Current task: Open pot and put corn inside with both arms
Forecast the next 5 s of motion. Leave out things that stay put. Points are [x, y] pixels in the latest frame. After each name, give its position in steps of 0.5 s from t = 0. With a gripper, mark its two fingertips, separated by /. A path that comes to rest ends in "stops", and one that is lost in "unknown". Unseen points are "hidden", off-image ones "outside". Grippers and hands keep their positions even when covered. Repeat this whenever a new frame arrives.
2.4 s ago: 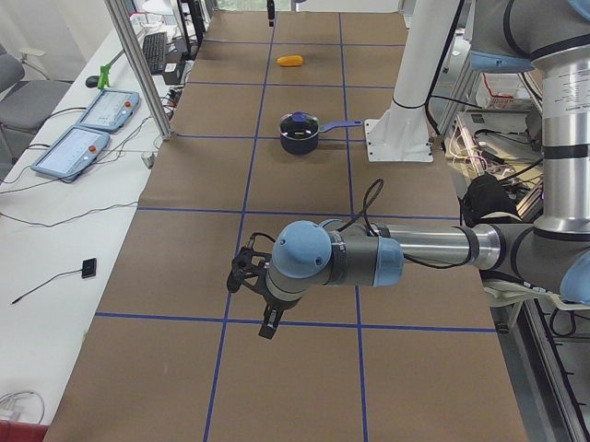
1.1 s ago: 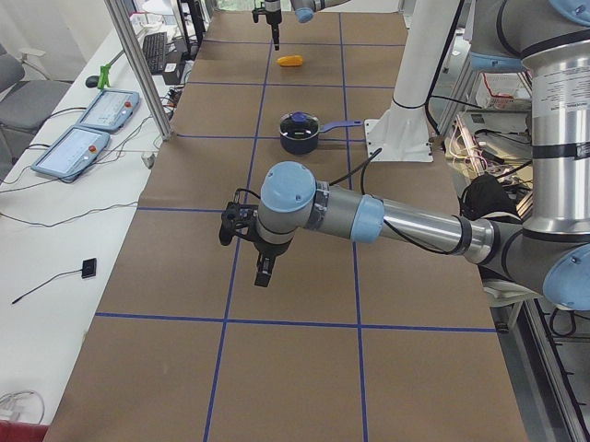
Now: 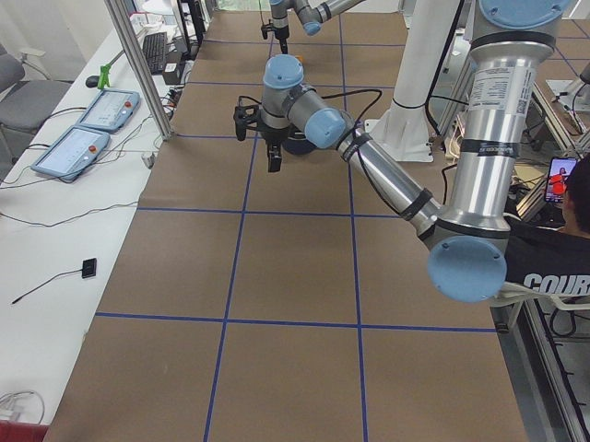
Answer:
yellow corn cob: [290, 61] hidden hidden hidden hidden hidden hidden hidden hidden [283, 54] [281, 52]
robot's left gripper: [272, 165]/[270, 140] [280, 138]/[276, 117] [283, 128]/[278, 108] [286, 127]/[282, 107] [287, 124]/[284, 105] [288, 123]/[284, 105] [288, 122]/[284, 104] [288, 122]/[284, 104] [288, 123]/[284, 104] [290, 122]/[287, 105] [291, 119]/[291, 103]

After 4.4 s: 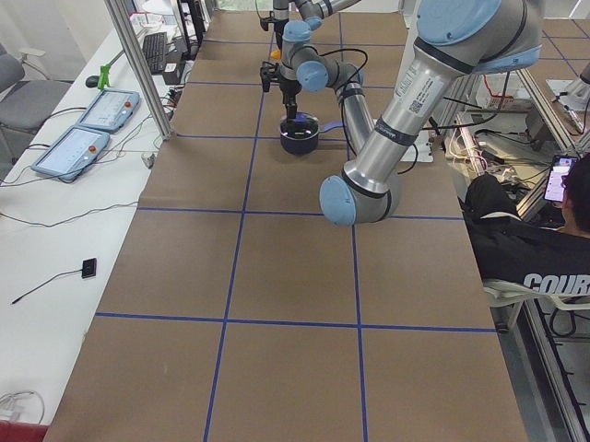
glass pot lid with blue knob: [299, 124] [299, 124] [299, 124] [299, 124] [299, 124] [299, 124] [299, 123] [299, 123] [302, 128] [301, 145] [298, 172]
yellow corn cob: [284, 54] [282, 52] [279, 51] [279, 51] [279, 51] [279, 51] [279, 51] [279, 51] [278, 51] [277, 57] [277, 68]
robot's left gripper: [288, 123]/[285, 105] [291, 120]/[291, 103] [290, 119]/[292, 104] [295, 123]/[297, 109] [301, 125]/[303, 111] [301, 126]/[303, 113] [301, 126]/[302, 116] [301, 124]/[302, 114] [303, 124]/[305, 113] [306, 142]/[310, 130] [304, 170]/[310, 158]
robot's right gripper: [284, 60]/[282, 58] [279, 56]/[278, 54] [279, 56]/[277, 54] [279, 56]/[277, 54] [279, 57]/[277, 54] [279, 57]/[277, 54] [279, 57]/[277, 54] [279, 57]/[277, 54] [278, 57]/[276, 54] [274, 57]/[272, 55] [271, 69]/[270, 67]

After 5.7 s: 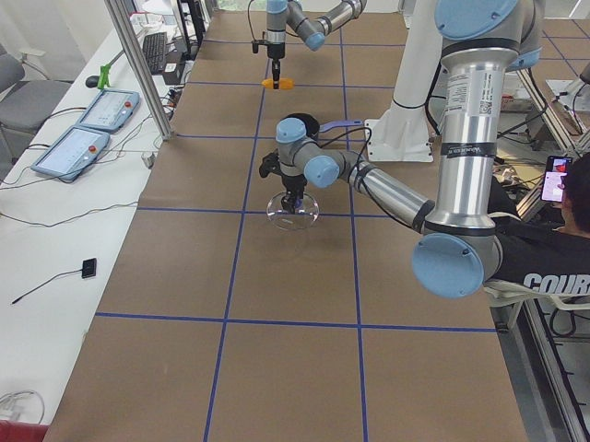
glass pot lid with blue knob: [293, 211] [291, 225] [289, 239] [287, 252] [288, 252] [288, 252] [289, 252] [289, 255] [288, 257] stops
yellow corn cob: [277, 84] [285, 92] [293, 101] [301, 110] [295, 117] [298, 126] [301, 135] stops
robot's left gripper: [292, 212]/[300, 199] [286, 237]/[295, 223] [286, 247]/[294, 233] [286, 255]/[294, 241] [286, 256]/[295, 242] [286, 255]/[295, 240] [287, 255]/[296, 241] [288, 258]/[296, 243] stops
robot's right gripper: [276, 90]/[276, 87] [286, 95]/[286, 92] [297, 104]/[296, 101] [299, 116]/[298, 112] [293, 124]/[293, 120] [289, 130]/[289, 126] [287, 128]/[286, 119] [276, 100]/[276, 92] [270, 80]/[270, 74] stops

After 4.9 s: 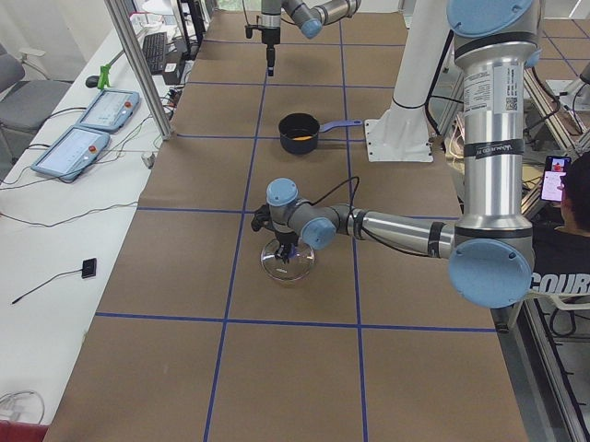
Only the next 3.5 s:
robot's left gripper: [287, 262]/[295, 247] [286, 262]/[294, 248] [284, 263]/[294, 245] [280, 255]/[291, 233] [268, 269]/[281, 243] [259, 306]/[274, 275] [259, 321]/[274, 288] [264, 328]/[278, 295]
robot's right gripper: [271, 78]/[270, 72] [271, 79]/[270, 72] [271, 79]/[270, 73] [272, 74]/[270, 67] [271, 47]/[268, 41] [274, 31]/[272, 25] [277, 25]/[275, 19] [282, 17]/[280, 11]

